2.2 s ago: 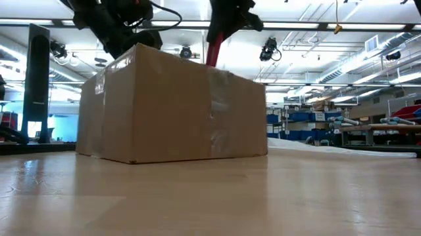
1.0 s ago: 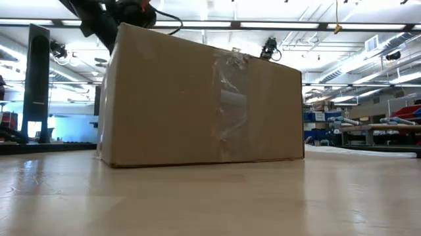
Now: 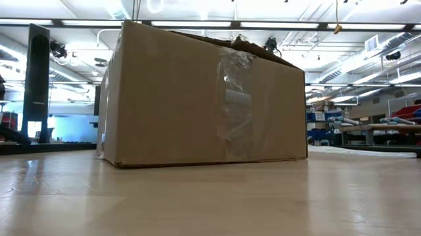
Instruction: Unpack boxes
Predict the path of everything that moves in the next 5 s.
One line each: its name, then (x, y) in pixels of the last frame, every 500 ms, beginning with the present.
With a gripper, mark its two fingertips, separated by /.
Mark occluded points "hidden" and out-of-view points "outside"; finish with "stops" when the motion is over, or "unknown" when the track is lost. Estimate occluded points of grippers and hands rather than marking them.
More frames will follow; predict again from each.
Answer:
red box cutter: hidden hidden hidden (47, 20) (22, 125) (22, 155) stops
left gripper: outside outside outside (14, 10)/(21, 1) (2, 125)/(6, 114) outside outside (95, 4)/(99, 3) (97, 5)/(101, 4) (100, 7)/(105, 5) (108, 11)/(112, 10)
right gripper: outside outside outside outside outside (233, 3)/(237, 3) (215, 41)/(221, 43) (220, 63)/(226, 65) (217, 68)/(224, 69) outside (346, 8)/(352, 10)

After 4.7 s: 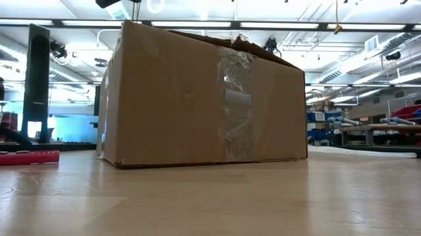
left gripper: (101, 7)/(106, 6) (111, 14)/(116, 13) (116, 18)/(121, 17) (119, 18)/(124, 17) (124, 19)/(129, 18) (128, 20)/(133, 19) (138, 42)/(144, 42) (132, 57)/(139, 57) (139, 62)/(146, 62) stops
right gripper: outside (366, 43)/(372, 45) (398, 99)/(405, 101) (380, 88)/(387, 89) (328, 50)/(334, 51) (276, 12)/(281, 12) (245, 39)/(252, 47) (243, 42)/(249, 51) (239, 43)/(246, 51) (237, 43)/(244, 50) (238, 50)/(244, 56)

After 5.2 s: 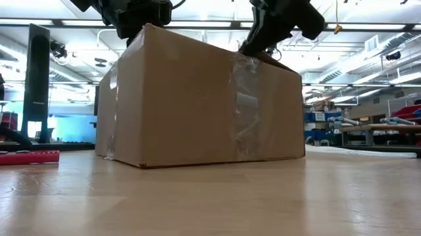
brown cardboard box: (199, 102) (194, 98) (185, 102) (177, 97) (154, 94) (143, 94) (143, 94) (143, 94) (161, 96) (178, 98) (196, 100)
red box cutter: (23, 157) (23, 157) (23, 157) (23, 157) (17, 158) (11, 157) stops
left gripper: (143, 64)/(149, 64) (140, 63)/(147, 63) (138, 63)/(145, 63) (137, 62)/(143, 62) (132, 43)/(139, 43) outside outside (59, 23)/(68, 23) (71, 52)/(79, 50) (84, 80)/(90, 78) (96, 109)/(101, 105)
right gripper: (238, 52)/(244, 58) (249, 10)/(253, 16) (286, 46)/(291, 50) (307, 98)/(311, 102) (297, 77)/(302, 79) (267, 14)/(270, 16) (248, 7)/(255, 0) (222, 18)/(228, 36) (218, 22)/(227, 40) (214, 25)/(226, 44) (210, 29)/(226, 49)

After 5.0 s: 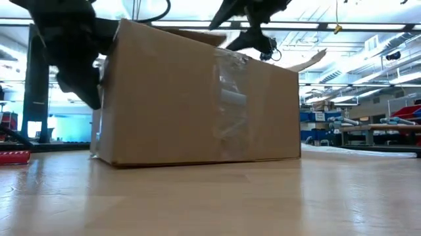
brown cardboard box: (196, 100) (203, 100) (202, 100) (202, 100) (187, 96) (172, 93) (165, 91) (171, 91) (196, 93) (201, 94) (201, 94)
left gripper: (96, 109)/(101, 105) (111, 104)/(116, 101) outside outside outside outside outside outside outside outside (164, 54)/(172, 52)
right gripper: (210, 29)/(226, 49) (182, 18)/(203, 44) (172, 0)/(164, 0) outside outside (187, 0)/(176, 10) (220, 43)/(221, 49) (245, 74)/(255, 77) (245, 71)/(255, 74) (215, 46)/(223, 48) (226, 60)/(234, 63)

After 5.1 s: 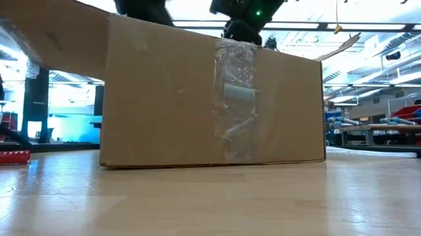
brown cardboard box: (201, 94) (200, 95) (196, 96) (186, 95) (188, 97) (191, 98) (195, 98) (201, 99) (207, 100) (224, 102) (230, 101)
white sheet: (329, 149) (329, 149) (329, 149) (329, 149) (337, 150) (341, 150) (343, 150) (346, 150) (349, 151) (358, 151) (362, 151)
left gripper: (164, 54)/(172, 52) (160, 66)/(168, 64) (159, 72)/(167, 69) (163, 67)/(171, 65) (166, 60)/(174, 59) (168, 54)/(176, 52) (171, 56)/(178, 54) (174, 63)/(182, 61) (178, 69)/(185, 67) (174, 68)/(181, 67) (184, 54)/(191, 53)
right gripper: (230, 66)/(239, 68) (224, 75)/(233, 77) (214, 77)/(223, 79) (198, 70)/(208, 73) (217, 75)/(226, 78) (234, 84)/(243, 86) (236, 87)/(245, 89) stops

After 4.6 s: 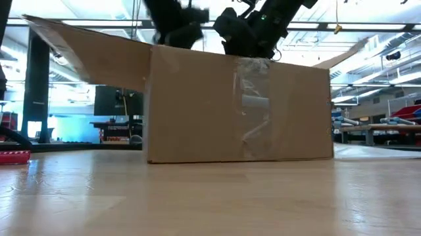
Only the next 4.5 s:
brown cardboard box: (228, 103) (230, 101) (230, 101) (242, 96) (247, 92) (247, 92) (246, 92) (245, 92) (233, 89) (222, 86)
white sheet: (360, 151) (362, 151) (362, 151) (381, 152) (385, 152) (385, 152) (385, 152) (385, 152) (382, 149) (370, 150)
left gripper: (173, 67)/(180, 67) (187, 51)/(193, 50) (163, 55)/(170, 53) (152, 45)/(160, 43) (182, 31)/(191, 29) (183, 33)/(190, 31) (190, 52)/(199, 51) (191, 63)/(200, 62) (199, 53)/(209, 51) (209, 47)/(218, 45)
right gripper: (237, 88)/(245, 90) (238, 85)/(247, 87) (238, 85)/(247, 87) (241, 83)/(250, 86) (232, 52)/(243, 60) outside outside (316, 31)/(319, 55) (304, 56)/(311, 73) (295, 52)/(303, 70)

